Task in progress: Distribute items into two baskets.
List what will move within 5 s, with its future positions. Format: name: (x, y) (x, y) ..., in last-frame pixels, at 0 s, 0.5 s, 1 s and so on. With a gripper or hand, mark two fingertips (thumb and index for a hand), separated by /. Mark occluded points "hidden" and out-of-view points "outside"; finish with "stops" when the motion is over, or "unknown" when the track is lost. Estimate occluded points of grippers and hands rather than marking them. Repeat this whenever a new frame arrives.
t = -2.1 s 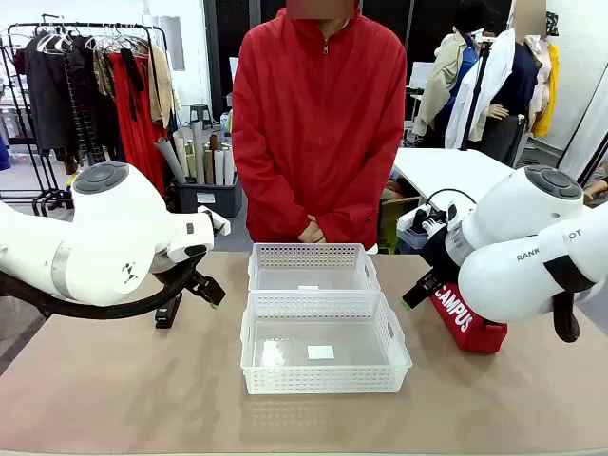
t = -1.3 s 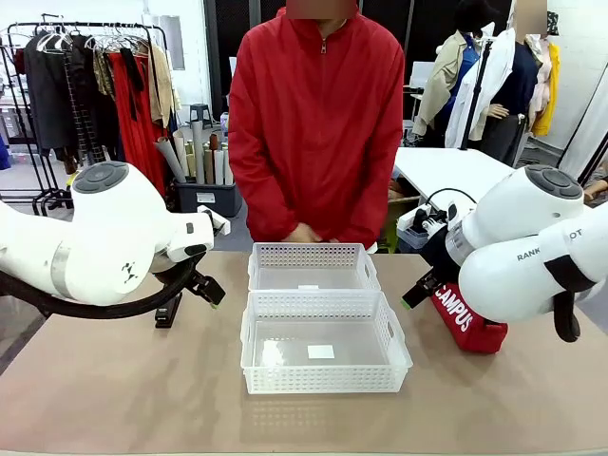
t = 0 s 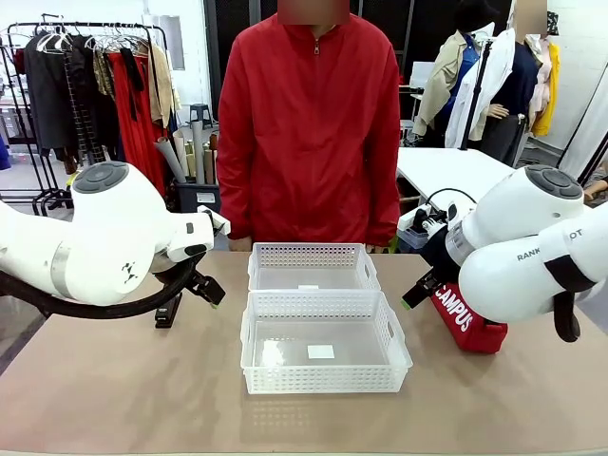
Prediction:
robot's left gripper: (217, 304)/(185, 285) (225, 303)/(195, 283) (224, 299)/(195, 280) (225, 301)/(196, 282) (227, 303)/(198, 285) (228, 289)/(200, 286) (234, 247)/(210, 263) (236, 249)/(212, 267) (225, 178)/(212, 219) (210, 116)/(209, 168) (211, 113)/(210, 165)
robot's right gripper: (433, 283)/(406, 303) (452, 274)/(423, 296) (455, 275)/(424, 298) (454, 276)/(423, 298) (440, 281)/(409, 299) (420, 253)/(391, 252) (426, 241)/(404, 226) (426, 241)/(402, 226) (415, 185)/(410, 142) (424, 161)/(425, 113) (426, 161)/(429, 114)

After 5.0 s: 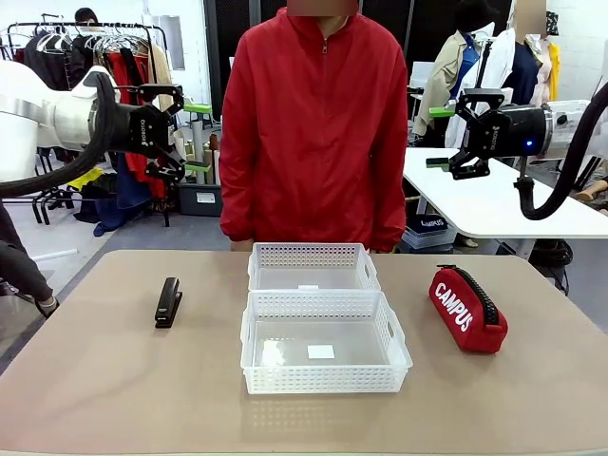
hand on the right: (371, 253)/(374, 263) (372, 253)/(375, 263) (374, 253)/(377, 263) (375, 253)/(379, 263) (375, 252)/(381, 263) (373, 250)/(381, 260) (399, 223)/(421, 232) (415, 210)/(446, 221) (414, 219)/(444, 234) (412, 228)/(442, 246) (412, 231)/(441, 250)
robot's left gripper: (211, 113)/(210, 165) (209, 104)/(210, 156) (205, 92)/(208, 145) stops
robot's right gripper: (426, 161)/(429, 114) (420, 156)/(426, 107) (422, 133)/(433, 81) (420, 139)/(430, 87) stops

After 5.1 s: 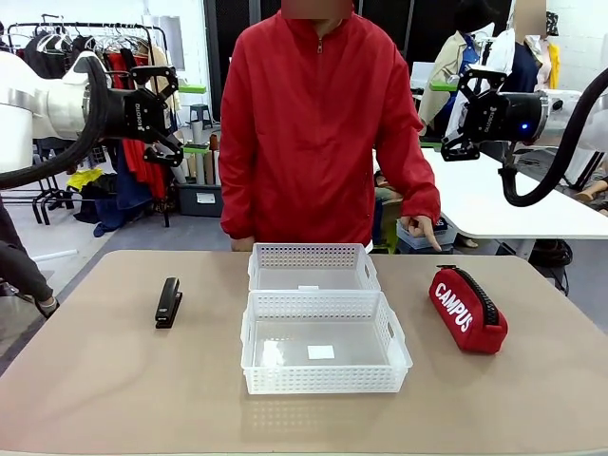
robot's right gripper: (420, 139)/(430, 87) (420, 139)/(430, 87) (420, 139)/(429, 88) (423, 155)/(414, 108) (473, 195)/(441, 168) (488, 200)/(452, 178) (498, 212)/(461, 196) (527, 248)/(486, 248) (511, 258)/(471, 257) (511, 263)/(471, 262) (498, 283)/(459, 282)

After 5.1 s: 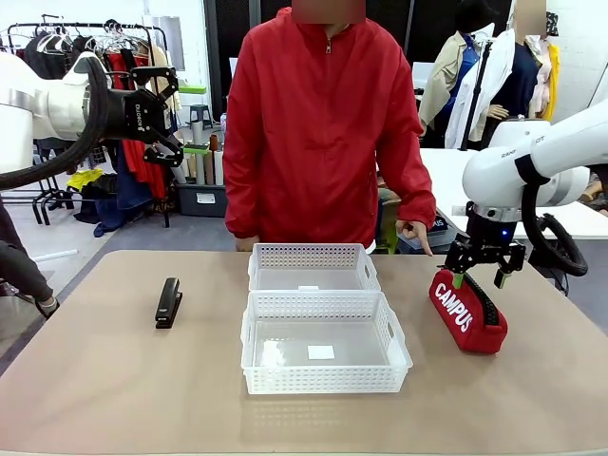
red CAMPUS pencil case: (467, 310) (467, 310) (467, 310) (463, 294) (452, 251) (447, 201) (453, 158) (459, 143) stops
hand on the left: (257, 246)/(253, 258) (257, 246)/(253, 258) (257, 246)/(253, 258) (258, 246)/(253, 258) (285, 238)/(281, 250) (345, 211)/(342, 222) (372, 190)/(367, 202) (270, 237)/(264, 246) (253, 245)/(249, 254) stops
hand on the right: (406, 235)/(431, 255) (407, 234)/(433, 254) (408, 234)/(434, 254) (407, 233)/(431, 250) (393, 230)/(404, 243) (374, 235)/(375, 247) (380, 252)/(397, 259) (381, 247)/(392, 254) (382, 244)/(388, 253) (372, 224)/(379, 244) (362, 216)/(374, 243)
robot's right gripper: (497, 285)/(458, 285) (491, 298)/(459, 298) (480, 301)/(467, 301) (473, 294)/(469, 294) (460, 245)/(456, 245) (454, 192)/(450, 191) (462, 148)/(458, 148) (470, 131)/(465, 131) stops

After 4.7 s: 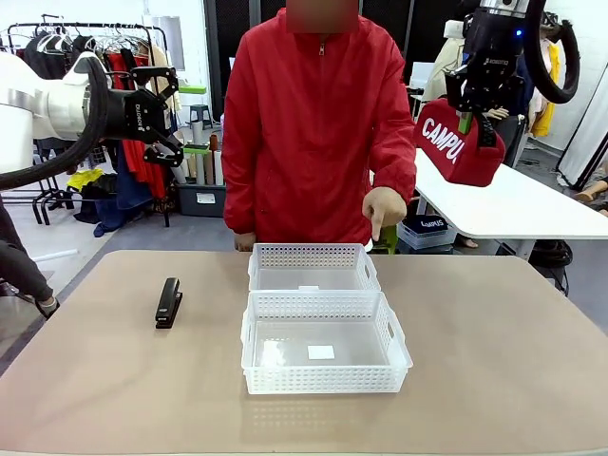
red CAMPUS pencil case: (459, 142) (459, 142) (459, 142) (451, 149) (423, 164) (383, 182) (353, 206) (348, 219) stops
hand on the left: (254, 245)/(250, 255) (252, 246)/(248, 255) (254, 245)/(250, 255) (256, 244)/(252, 254) (257, 241)/(252, 251) (261, 237)/(253, 244) (278, 164)/(270, 131) (278, 155)/(261, 114) (272, 151)/(256, 110) stops
hand on the right: (367, 215)/(375, 240) (362, 216)/(373, 244) (360, 217)/(371, 245) (358, 219)/(367, 250) (357, 223)/(366, 255) (360, 226)/(369, 257) (365, 230)/(373, 248) outside outside outside outside
robot's right gripper: (468, 132)/(463, 131) (468, 132)/(463, 131) (468, 132)/(463, 131) (461, 136)/(457, 136) (434, 150)/(431, 151) (395, 167)/(395, 169) (363, 189)/(363, 191) (360, 205)/(360, 207) stops

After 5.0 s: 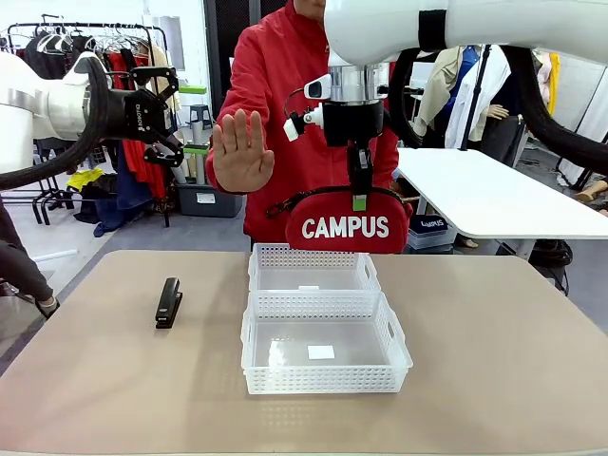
red CAMPUS pencil case: (348, 221) (348, 221) (348, 221) (348, 221) (348, 221) (346, 224) (335, 240) (329, 260) (337, 298) (340, 310) (336, 313)
hand on the left: (271, 152)/(256, 112) (275, 155)/(259, 117) (277, 199)/(267, 204) (278, 235)/(273, 274) (278, 235)/(271, 275) (275, 235)/(267, 274) (276, 237)/(269, 276) (277, 238)/(271, 277) (281, 239)/(274, 278) stops
robot's right gripper: (360, 207)/(360, 209) (360, 207)/(360, 209) (360, 207)/(360, 209) (360, 207)/(360, 209) (360, 207)/(360, 209) (360, 207)/(360, 209) (354, 215)/(355, 217) (338, 248)/(339, 250) (349, 285)/(350, 288) (353, 294)/(354, 297) (348, 294)/(349, 297)

